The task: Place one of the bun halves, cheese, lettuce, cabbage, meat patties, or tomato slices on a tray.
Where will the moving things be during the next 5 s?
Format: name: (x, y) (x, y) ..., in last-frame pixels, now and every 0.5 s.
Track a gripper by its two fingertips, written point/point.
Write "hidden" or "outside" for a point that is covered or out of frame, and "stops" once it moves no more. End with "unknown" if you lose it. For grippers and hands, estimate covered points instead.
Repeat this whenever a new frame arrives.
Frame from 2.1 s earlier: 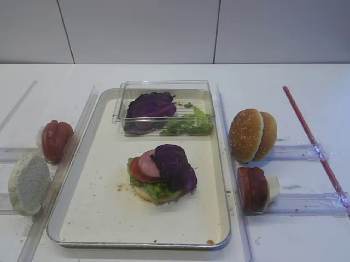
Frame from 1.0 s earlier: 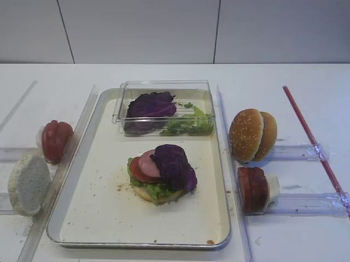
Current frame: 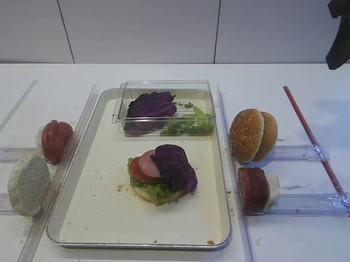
sesame bun top: (246, 135) (246, 135) (246, 135) (246, 135) (246, 135) (244, 135) (241, 133) (239, 129) (237, 125) (229, 118) (215, 106)
robot's right gripper: (335, 63)/outside (291, 86)/(325, 91) (247, 114)/(277, 119) (236, 109)/(265, 115) (233, 112)/(260, 118) (223, 116)/(250, 122) (232, 121)/(246, 123) (236, 122)/(244, 124) (232, 109)/(240, 111) (228, 101)/(236, 103) (211, 89)/(219, 92)

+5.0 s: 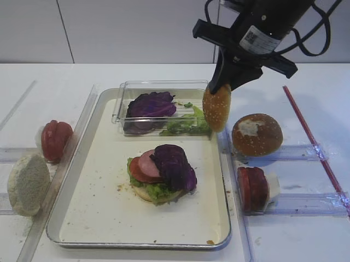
sesame bun top: (217, 106) (195, 96) (154, 104) (153, 117) (153, 131) (155, 133) (154, 136) (150, 146) (151, 149) (154, 151) (156, 153)
robot's right gripper: (213, 90)/(221, 93) (190, 79)/(198, 82) (153, 86)/(158, 89) (134, 108)/(137, 112) (152, 121)/(155, 124) (159, 120)/(161, 123) (151, 128)/(154, 131) (153, 133)/(155, 137) (161, 137)/(163, 140) (162, 137)/(166, 144) (163, 136)/(169, 146)

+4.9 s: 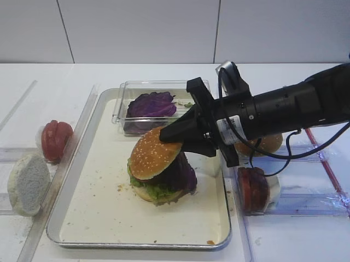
sesame bun top: (156, 153) (157, 154) (158, 155) (159, 155) (160, 156) (161, 156) stops
robot's right gripper: (162, 136)/(169, 145) (163, 135)/(170, 146) (165, 139)/(173, 149) (168, 142)/(176, 152) (168, 140)/(177, 150) (170, 143)/(179, 153) (178, 142)/(188, 150) (194, 134)/(206, 141) (232, 111)/(248, 115) (274, 86)/(308, 85) outside

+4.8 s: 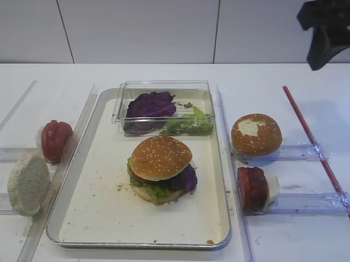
robot's right gripper: (324, 61)/outside outside outside outside stops

